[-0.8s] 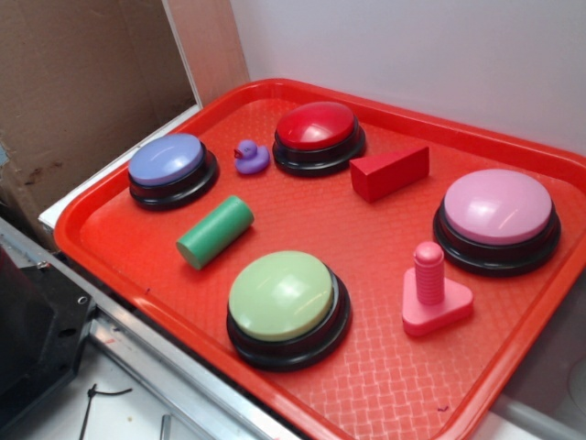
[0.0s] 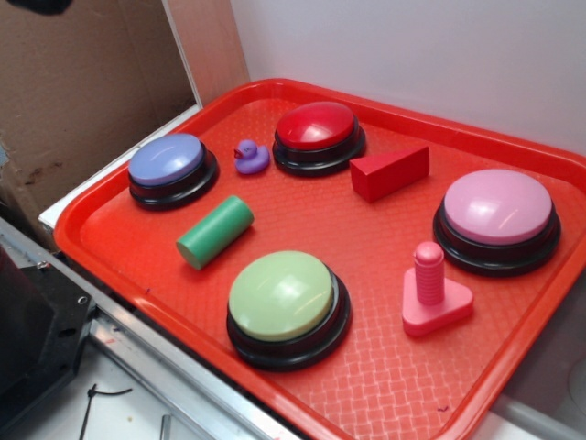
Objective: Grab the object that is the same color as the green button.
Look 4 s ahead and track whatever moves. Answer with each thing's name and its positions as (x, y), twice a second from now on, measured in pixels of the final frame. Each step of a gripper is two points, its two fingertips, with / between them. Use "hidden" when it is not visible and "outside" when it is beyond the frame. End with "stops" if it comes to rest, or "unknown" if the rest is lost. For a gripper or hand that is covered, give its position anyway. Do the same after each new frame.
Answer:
green cylinder: (215, 232) (215, 232) (215, 232) (215, 232) (215, 232) (215, 232) (212, 231) (205, 200) (201, 181)
robot gripper: outside (45, 88)/(97, 127) (89, 84)/(144, 115) (119, 76)/(174, 101) (143, 82)/(197, 110) (167, 116)/(219, 151) (185, 216)/(225, 257) (183, 199)/(218, 234) (181, 189)/(213, 221)

